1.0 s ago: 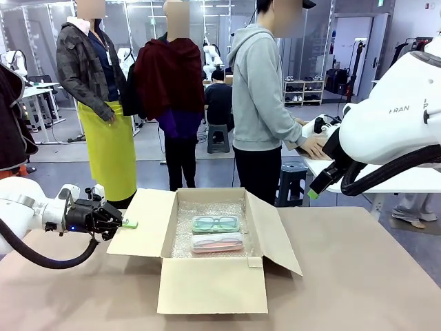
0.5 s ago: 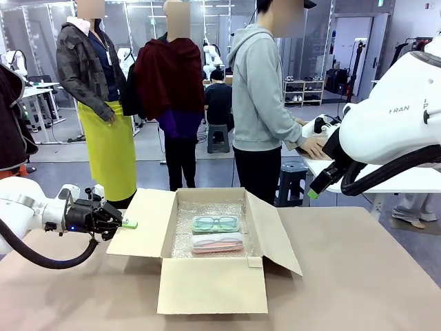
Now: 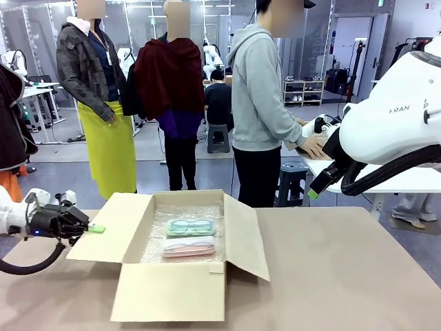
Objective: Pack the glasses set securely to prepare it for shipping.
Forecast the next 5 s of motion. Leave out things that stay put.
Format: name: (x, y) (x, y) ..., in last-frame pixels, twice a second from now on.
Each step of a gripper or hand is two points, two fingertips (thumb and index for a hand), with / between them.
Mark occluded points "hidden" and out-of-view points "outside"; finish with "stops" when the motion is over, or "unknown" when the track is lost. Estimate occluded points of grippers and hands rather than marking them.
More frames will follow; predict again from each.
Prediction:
open cardboard box with glasses cases: (176, 252) (138, 255) (108, 253) (97, 251) stops
green glasses case: (190, 228) (158, 229) (129, 228) (117, 226) stops
pink glasses case: (189, 247) (153, 249) (123, 247) (110, 246) stops
empty cardboard box lined with bubble wrap: (324, 141) (324, 141) (324, 141) (321, 142) (314, 144) (310, 144) (300, 129) (299, 142) (269, 169) (230, 198) (220, 238)
hand on the left: (326, 139)/(331, 149) (326, 139)/(331, 149) (326, 139)/(331, 149) (325, 140)/(328, 152) (318, 144)/(318, 161) (302, 140)/(308, 152) (273, 120)/(284, 128) (247, 129)/(234, 151) (220, 143)/(208, 159) (193, 155)/(189, 160) (179, 186)/(174, 188)
hand on the right: (309, 123)/(315, 127) (309, 123)/(315, 127) (309, 124)/(314, 127) (305, 128)/(311, 129) (299, 134)/(306, 133) (302, 131)/(311, 129) outside outside outside (251, 166)/(257, 170) (255, 188)/(260, 189)
robot's left gripper: (105, 232)/(105, 233) (68, 234)/(68, 235) (26, 236)/(26, 237) (14, 232)/(15, 241) (3, 223)/(4, 246) outside outside outside outside (12, 143)/(14, 157) (46, 124)/(51, 123)

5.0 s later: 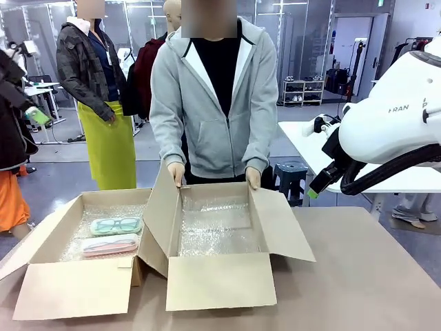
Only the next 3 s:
hand on the left: (179, 186)/(174, 188) (181, 187)/(175, 190) (184, 188)/(176, 192) (187, 188)/(179, 193) (230, 186)/(224, 192) (266, 183)/(260, 188) (281, 183)/(275, 188)
hand on the right: (255, 188)/(260, 189) (257, 190)/(262, 192) (259, 193)/(264, 195) (270, 182)/(274, 185) (277, 173)/(281, 177) (273, 158)/(272, 163) outside
robot's left gripper: (46, 124)/(51, 123) (81, 146)/(79, 138) (86, 154)/(85, 145) stops

